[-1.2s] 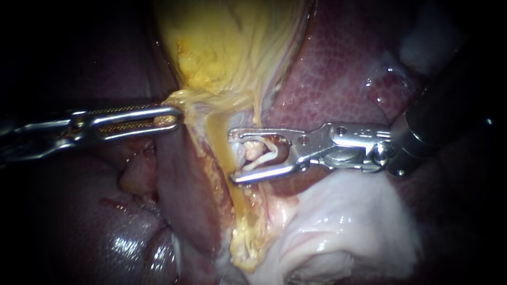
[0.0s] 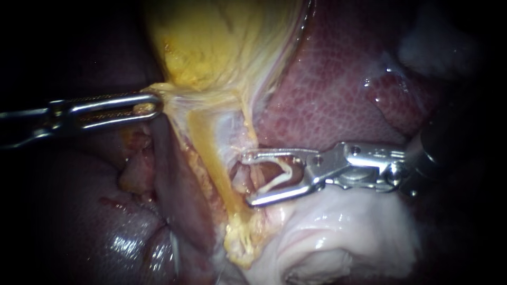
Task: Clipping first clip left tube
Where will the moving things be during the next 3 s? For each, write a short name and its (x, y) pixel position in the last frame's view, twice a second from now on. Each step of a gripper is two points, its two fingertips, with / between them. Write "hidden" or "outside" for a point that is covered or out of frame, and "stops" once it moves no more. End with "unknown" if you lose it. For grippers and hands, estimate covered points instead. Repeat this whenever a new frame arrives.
white surgical clip: (273, 174) (259, 187) (248, 197) (246, 215) (234, 232) (223, 234) (219, 231)
right gripper: (242, 156)/(249, 202) (233, 169)/(236, 215) (227, 178)/(226, 222) (227, 197)/(225, 243) (209, 216)/(215, 259) (195, 223)/(203, 253) (193, 225)/(197, 240)

